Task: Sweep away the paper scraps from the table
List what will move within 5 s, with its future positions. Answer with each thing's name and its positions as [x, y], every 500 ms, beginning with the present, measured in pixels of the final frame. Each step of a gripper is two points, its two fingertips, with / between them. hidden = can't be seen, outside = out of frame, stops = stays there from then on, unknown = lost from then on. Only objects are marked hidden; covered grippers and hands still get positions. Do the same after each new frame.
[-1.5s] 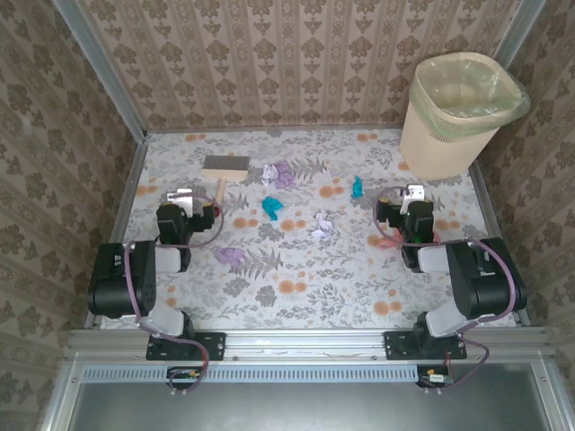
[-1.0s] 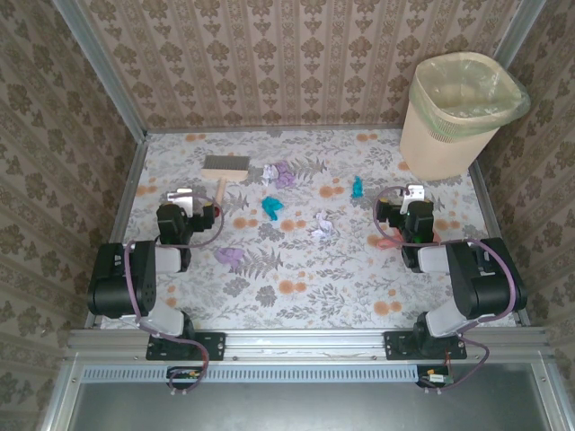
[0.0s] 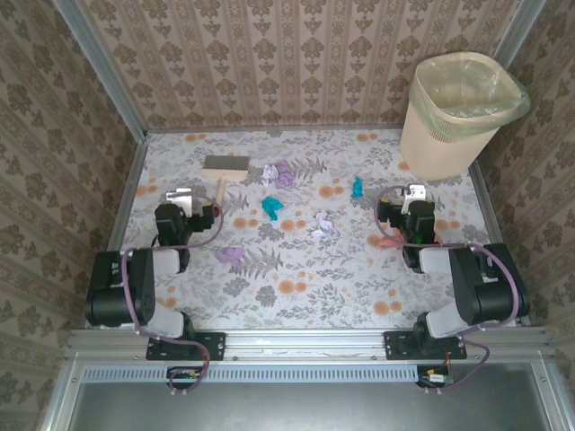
wooden hand brush: [224, 176] [224, 176] [224, 176] [224, 176] [224, 176] [224, 176] [226, 175] [236, 173] [284, 171] [302, 183] [315, 190]
robot's left gripper: [175, 203]/[206, 204] [162, 187]/[191, 175] [167, 192]/[192, 174] [201, 191]/[227, 182] [209, 191]/[234, 186] [216, 194]/[232, 191] [225, 194]/[230, 194] [235, 194]/[239, 193] [281, 196]/[284, 195] [298, 211]/[302, 210] [307, 220]/[310, 220]
robot's right gripper: [386, 199]/[417, 200] [397, 176]/[428, 186] [363, 200]/[389, 211] [347, 213]/[378, 216] [347, 212]/[377, 215] [347, 213]/[378, 216] [347, 214]/[378, 217] [347, 215]/[378, 218] [341, 216]/[368, 218] [318, 203]/[334, 207] [323, 195]/[335, 202]

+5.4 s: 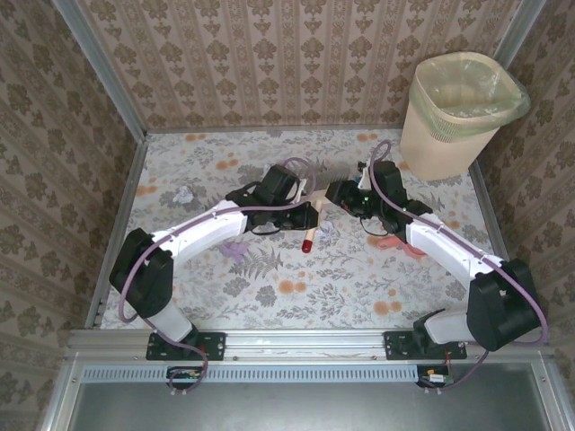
wooden hand brush: [324, 195] [325, 195] [334, 205] [343, 215] [344, 217] [346, 219] [347, 219] [349, 215] [322, 207] [275, 196] [246, 190]
robot's left gripper: [314, 222]/[317, 222] [315, 221]/[318, 222] [311, 222]/[332, 229] [318, 226]/[336, 233] [319, 231]/[335, 233] [326, 232]/[339, 233] [328, 233]/[334, 234] [328, 232]/[334, 232] [309, 212]/[315, 213] [250, 221]/[256, 221] [230, 233]/[236, 232]
robot's right gripper: [326, 192]/[334, 198] [331, 193]/[335, 196] [354, 202]/[357, 207] [362, 209]/[363, 216] [365, 211]/[366, 218] [366, 212]/[367, 219] [367, 213]/[368, 220] [367, 208]/[368, 219] [359, 182]/[368, 202] [369, 214]/[386, 228] [377, 248]/[397, 260]

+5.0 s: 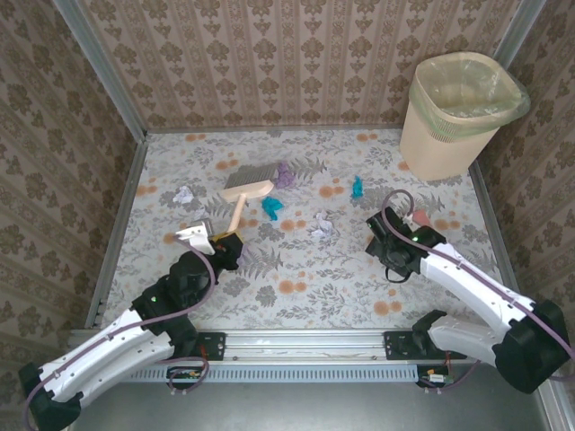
pink dustpan: [417, 233] [417, 233] [415, 233] [408, 224] [394, 221] [369, 236] [361, 233] stops
robot's right gripper: [377, 248]/[397, 261] [376, 239]/[393, 257] [380, 239]/[388, 250] [387, 243]/[392, 249] [378, 251]/[385, 254] [363, 267]/[371, 268] [354, 267]/[372, 267] [355, 263]/[383, 266] [358, 261]/[381, 261] [349, 265]/[372, 264] [350, 261]/[368, 261]

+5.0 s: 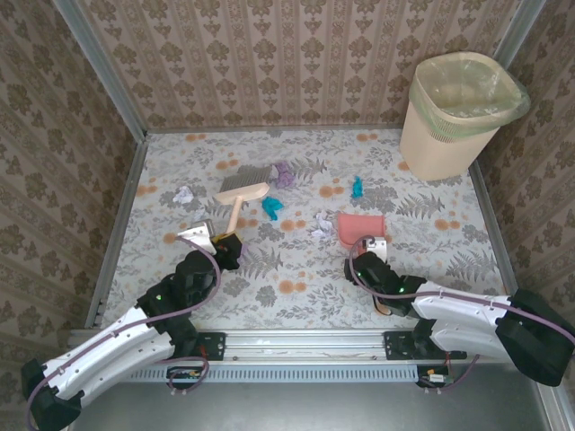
wooden hand brush: [241, 192] [241, 192] [241, 192] [240, 191] [237, 188] [234, 185] [213, 178] [210, 209] [214, 228] [226, 243] [234, 249]
pink dustpan: [361, 233] [361, 233] [360, 233] [351, 227] [327, 214] [303, 201] [277, 233] [265, 255] [260, 266] [257, 263] [255, 259]
purple paper scrap: [236, 252] [236, 252] [236, 252] [236, 252] [236, 252] [236, 252] [235, 250] [235, 249] [236, 249] [244, 254] [255, 260]
robot's left gripper: [228, 234]/[234, 233] [228, 234]/[234, 233] [228, 234]/[234, 233] [228, 234]/[234, 233] [228, 234]/[234, 233] [223, 227]/[229, 226] [203, 207]/[210, 203] [196, 227]/[203, 224] [199, 239]/[207, 237] [209, 255]/[216, 253] [216, 263]/[222, 260]
robot's right gripper: [350, 261]/[368, 261] [352, 259]/[366, 259] [352, 261]/[368, 261] [358, 260]/[366, 260] [365, 248]/[373, 247] [321, 233]/[327, 229] [300, 261]/[304, 256] [289, 270]/[293, 264] [289, 281]/[293, 275] [285, 279]/[290, 273] [284, 274]/[288, 269]

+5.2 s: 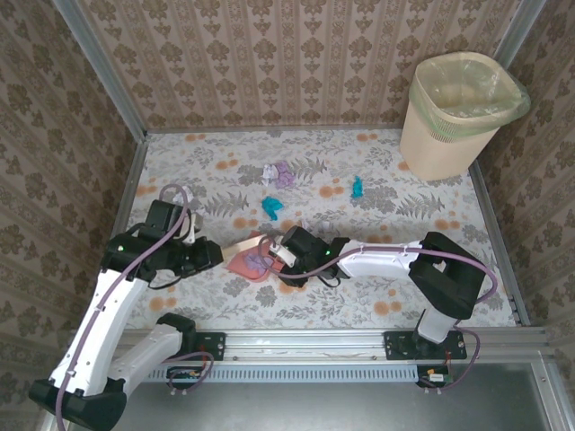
wooden hand brush: [235, 248] [192, 196] [188, 192] [194, 201] [208, 208] [224, 231] [235, 250] [237, 254] [233, 239] [234, 194] [236, 123]
pink dustpan: [255, 258] [255, 258] [255, 258] [255, 258] [255, 258] [255, 258] [255, 258] [255, 258] [256, 256] [260, 245] [267, 224]
purple paper scrap: [258, 261] [258, 261] [258, 261] [258, 261] [258, 261] [258, 261] [258, 262] [259, 261] [259, 259] [263, 249] [270, 229]
small white paper scrap: [199, 215] [199, 215] [199, 215] [200, 215] [205, 220] [222, 240] [235, 257] [240, 263] [239, 258] [242, 246] [248, 224]
robot's left gripper: [214, 261]/[221, 258] [180, 219]/[188, 216] [183, 205]/[191, 202] [191, 208]/[198, 205] [200, 218]/[206, 214] [211, 242]/[217, 239] [223, 268]/[229, 264] [219, 272]/[224, 268] [215, 261]/[220, 257] [218, 210]/[222, 205] [224, 148]/[229, 144]
robot's right gripper: [284, 275]/[288, 269] [283, 275]/[287, 269] [283, 275]/[287, 269] [283, 275]/[287, 269] [283, 274]/[287, 269] [283, 274]/[287, 269] [283, 274]/[287, 269] [283, 274]/[287, 269] [285, 275]/[290, 269] [287, 271]/[292, 265] [291, 252]/[296, 246]

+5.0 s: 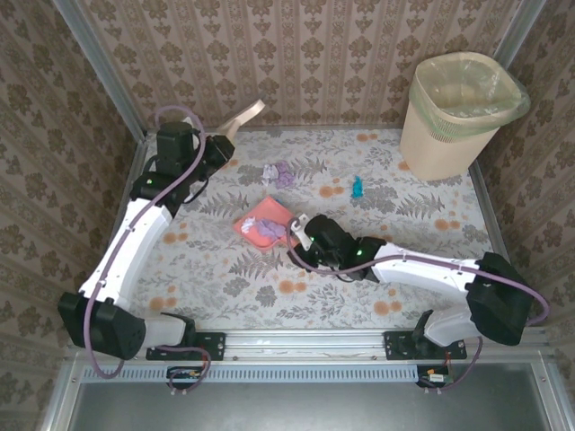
wooden hand brush: [236, 123] [217, 134] [226, 140] [231, 137] [235, 132] [240, 129] [249, 133] [256, 136] [250, 135] [224, 127] [205, 127]
pink dustpan: [267, 224] [292, 166] [361, 128] [401, 101] [434, 76] [461, 57] [463, 62] [466, 59] [449, 57] [345, 107] [268, 191]
purple paper scrap: [270, 229] [297, 169] [367, 128] hidden hidden hidden hidden hidden hidden hidden hidden
small white paper scrap: [248, 224] [278, 158] [349, 115] hidden hidden hidden hidden hidden hidden hidden hidden
robot's left gripper: [224, 148]/[229, 144] [203, 155]/[209, 152] [207, 161]/[213, 159] [221, 160]/[228, 158] [215, 160]/[221, 158] [217, 155]/[222, 154] [227, 159]/[233, 158] [232, 159]/[238, 159] [229, 160]/[235, 159] [202, 158]/[209, 156] [193, 161]/[199, 158]
robot's right gripper: [291, 251]/[296, 246] [310, 199]/[318, 196] [366, 155]/[375, 155] [416, 117]/[423, 121] [444, 99]/[448, 106] [456, 76]/[456, 85] [454, 83]/[450, 91] [463, 73]/[458, 81] [457, 75]/[457, 84] [340, 149]/[347, 149] [292, 225]/[297, 219]

